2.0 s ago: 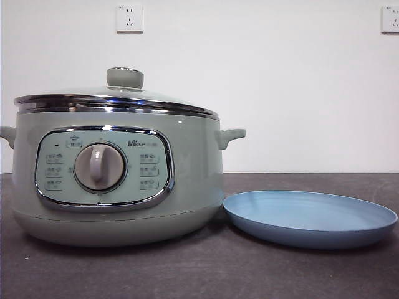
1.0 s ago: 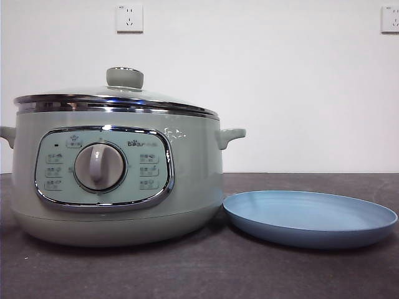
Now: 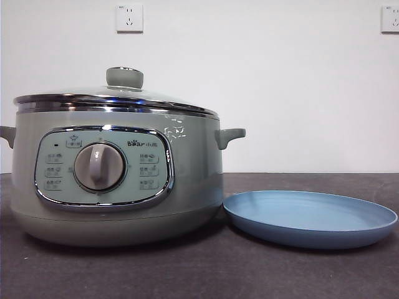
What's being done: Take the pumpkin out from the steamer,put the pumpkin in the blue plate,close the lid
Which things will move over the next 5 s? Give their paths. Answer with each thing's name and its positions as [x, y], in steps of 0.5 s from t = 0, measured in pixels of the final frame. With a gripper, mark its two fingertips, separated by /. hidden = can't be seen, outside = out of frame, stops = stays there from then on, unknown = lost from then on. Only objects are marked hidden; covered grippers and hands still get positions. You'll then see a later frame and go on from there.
glass lid with knob: [117, 95] [117, 95] [117, 95] [117, 95] [117, 95] [117, 95] [108, 74] [60, 4] hidden hidden hidden
left gripper: outside [50, 4]/[81, 0] [78, 27]/[111, 13] [106, 66]/[144, 53] [113, 83]/[149, 80] [114, 83]/[146, 83] [105, 55]/[138, 54] outside outside outside outside
right gripper: outside outside outside outside outside outside outside [309, 26]/[307, 34] [148, 39]/[199, 73] [87, 124]/[147, 132] [90, 158]/[141, 160]

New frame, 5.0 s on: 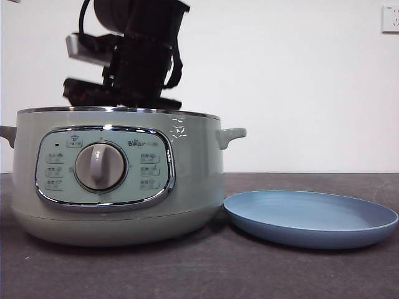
glass lid with knob: hidden hidden hidden hidden hidden [76, 34] [109, 80] [119, 97] stops
orange pumpkin: hidden [269, 38] [319, 112] [310, 202] stops
left gripper: outside outside outside outside outside outside [106, 63]/[139, 63] [114, 83]/[147, 81] [111, 78]/[146, 71] [85, 37]/[109, 27] outside
right gripper: [90, 159]/[141, 161] [237, 43]/[289, 41] [283, 117]/[339, 116] [274, 211]/[328, 203] [275, 165]/[335, 164] [292, 76]/[354, 86] [313, 54]/[376, 64] [314, 53]/[377, 64] [313, 50]/[376, 61] [330, 17]/[371, 25] [351, 23]/[366, 23]

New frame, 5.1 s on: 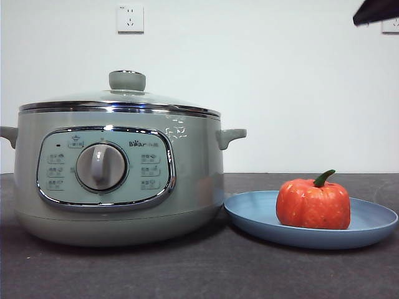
right gripper: [355, 24]/[365, 22] [364, 46]/[375, 44] [370, 57]/[383, 55] [371, 60]/[384, 57] [371, 60]/[384, 57] [371, 60]/[384, 57] [373, 61]/[386, 59] [379, 66]/[393, 64] outside outside outside

